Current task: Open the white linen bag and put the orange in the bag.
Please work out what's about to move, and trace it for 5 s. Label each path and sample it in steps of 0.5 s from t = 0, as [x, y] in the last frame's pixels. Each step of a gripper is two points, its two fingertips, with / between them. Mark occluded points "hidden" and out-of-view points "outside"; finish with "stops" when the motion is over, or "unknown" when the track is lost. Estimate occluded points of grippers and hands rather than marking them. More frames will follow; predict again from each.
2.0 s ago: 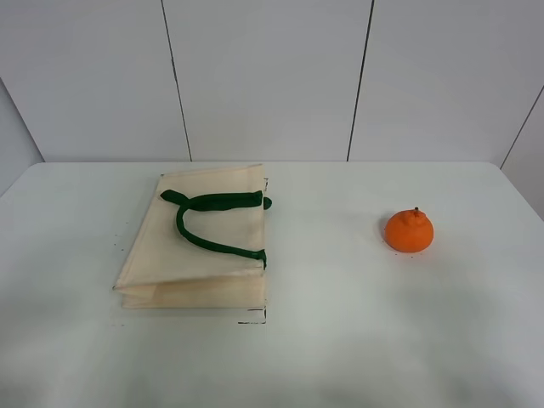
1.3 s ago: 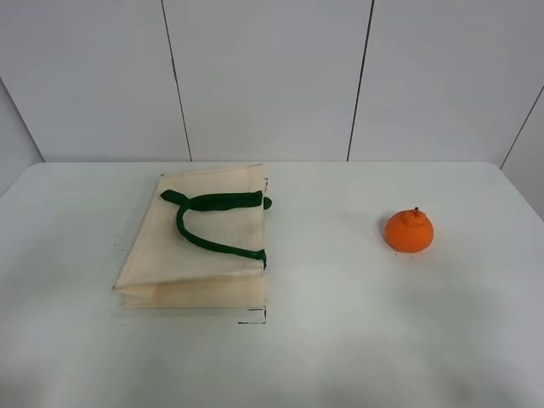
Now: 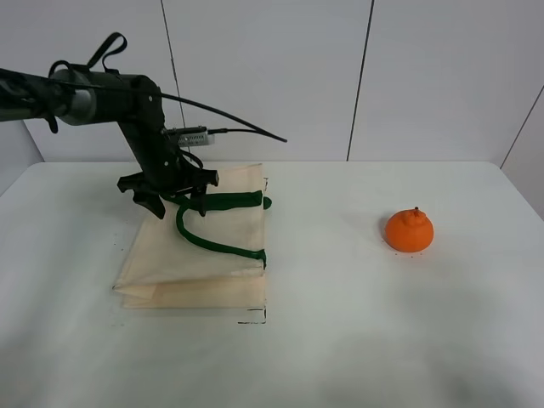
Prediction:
white linen bag with green handles: [201, 240] [201, 240] [199, 234] [196, 227] [195, 221] [196, 220] [201, 217] [201, 217] [202, 214] stops
orange: [409, 231] [409, 231] [409, 231] [409, 231] [409, 231] [409, 231] [409, 231] [407, 225] [377, 148] [256, 134] [222, 195]
left gripper: [162, 218]/[203, 216] [168, 235]/[203, 234] [165, 187]/[191, 186] [160, 122]/[175, 122] [157, 73]/[165, 74] [164, 68]/[172, 69] [162, 59]/[172, 61] [162, 59]/[172, 61] [159, 54]/[169, 55] [156, 50]/[167, 51] [157, 50]/[167, 51]
right gripper: outside outside outside outside outside [419, 184]/[478, 183] [399, 216]/[447, 215] [408, 230]/[416, 216] [376, 153]/[386, 139] [256, 140]/[266, 126] [220, 191]/[242, 181]

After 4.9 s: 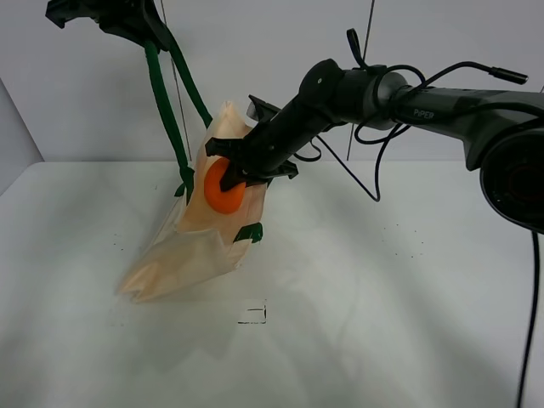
white linen bag with green handles: [204, 212] [212, 217] [211, 216] [211, 216] [211, 216] [211, 216] [211, 216] [212, 223] [214, 234] stops
orange: [224, 185] [215, 224] [206, 226] [201, 226] [201, 226] [201, 226] [201, 226] hidden hidden hidden hidden
left gripper: [156, 50]/[167, 51] [157, 50]/[167, 51] [157, 50]/[167, 51] [156, 50]/[167, 51] [156, 50]/[167, 51] [156, 50]/[167, 51] [156, 50]/[167, 51] [174, 93]/[184, 92] [196, 153]/[209, 150] [158, 170]/[197, 166] [95, 175]/[137, 172]
right gripper: [223, 190]/[235, 177] [217, 192]/[265, 193] [312, 178]/[361, 177] [383, 171]/[434, 169] [430, 196]/[490, 194] outside outside outside outside outside outside

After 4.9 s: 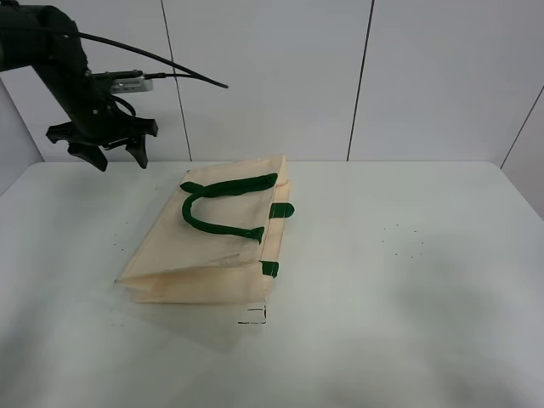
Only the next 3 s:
left gripper: [104, 171]/[144, 168] [66, 190]/[111, 186] [19, 235]/[52, 230] outside outside outside outside

